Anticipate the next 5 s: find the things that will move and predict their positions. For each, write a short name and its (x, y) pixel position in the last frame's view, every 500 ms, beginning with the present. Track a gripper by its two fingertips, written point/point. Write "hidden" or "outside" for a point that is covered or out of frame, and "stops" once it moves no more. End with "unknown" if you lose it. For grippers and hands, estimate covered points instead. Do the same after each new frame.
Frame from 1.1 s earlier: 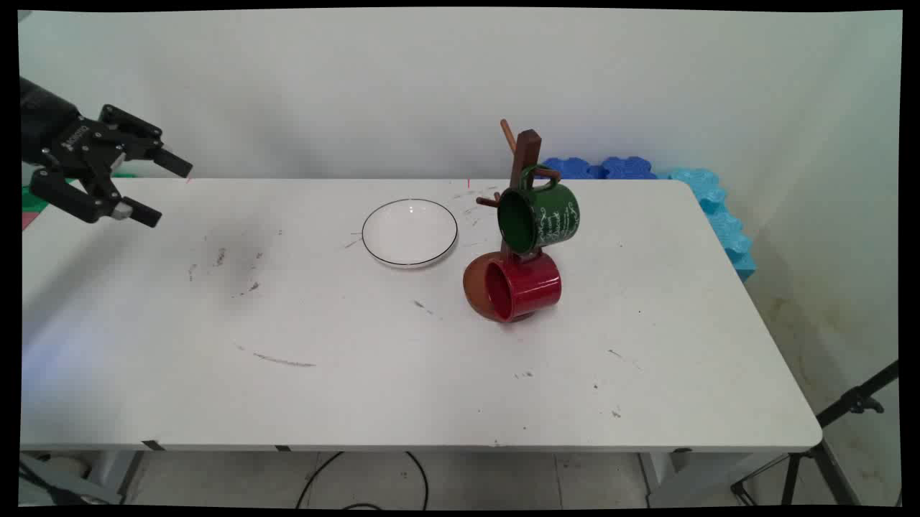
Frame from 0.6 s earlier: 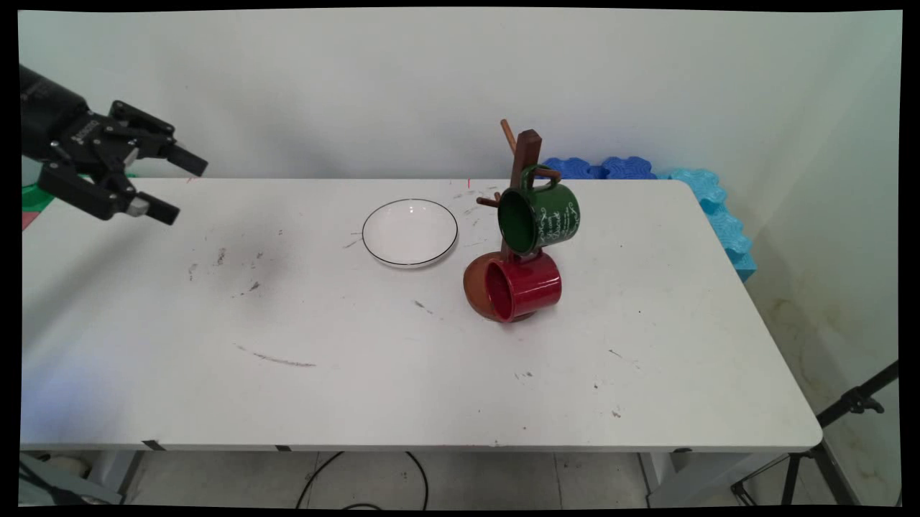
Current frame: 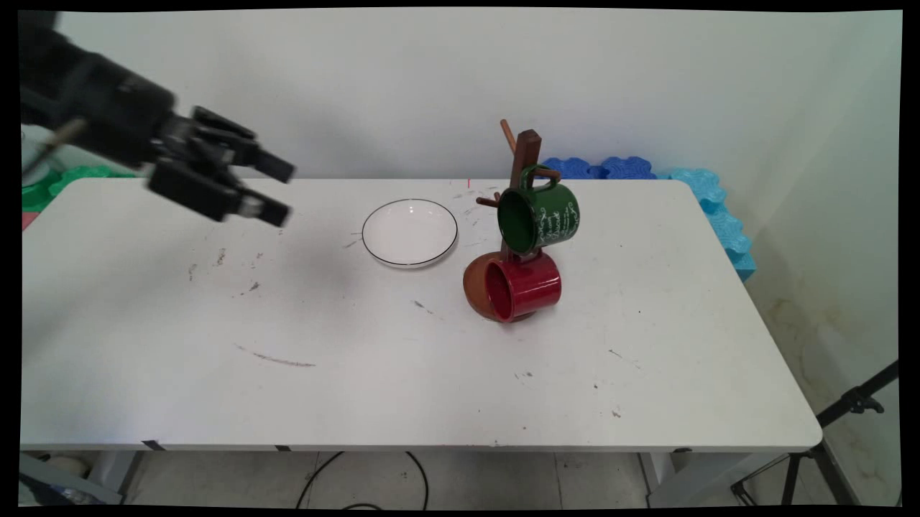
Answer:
green mug with white pattern: (539, 214) (539, 214) (539, 214) (539, 214) (539, 214) (539, 214) (545, 214) (554, 218) (563, 223) (572, 229) (527, 231)
robot gripper: (286, 217)/(292, 174) (414, 221)/(393, 185) (496, 226)/(460, 197) (541, 240)/(504, 212) (566, 250)/(527, 219) (577, 246)/(540, 219) (573, 237)/(554, 223) (572, 239)/(564, 230) (575, 246)/(568, 238) (578, 254)/(573, 245) (526, 261)/(525, 251)

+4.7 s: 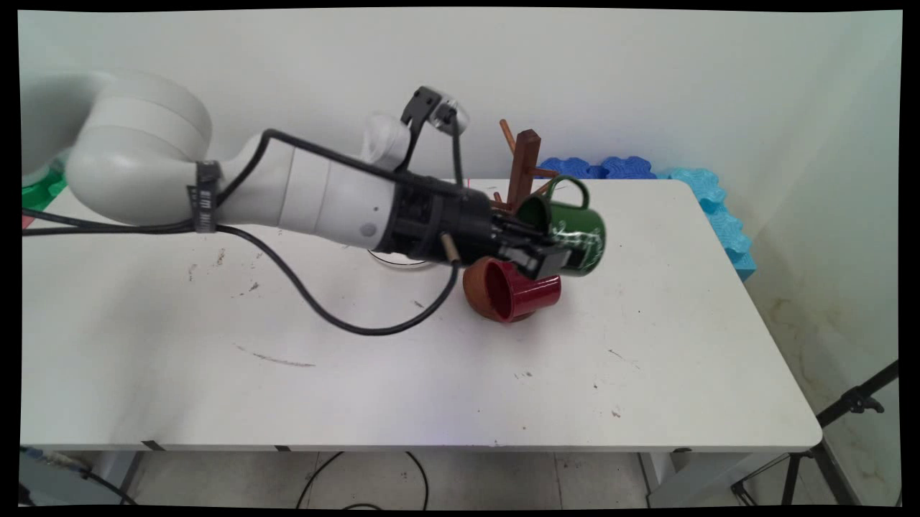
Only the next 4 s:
green mug with white pattern: (562, 233) (509, 230) (457, 228) (404, 226) (364, 235) (352, 258) (358, 277) (368, 290) (374, 296)
robot gripper: (565, 261)/(563, 251) (506, 261)/(506, 251) (448, 260)/(448, 250) (392, 258)/(393, 249) (352, 266)/(352, 258) (339, 286)/(341, 278) (343, 301)/(346, 292) (351, 310)/(354, 302) (356, 314)/(359, 306)

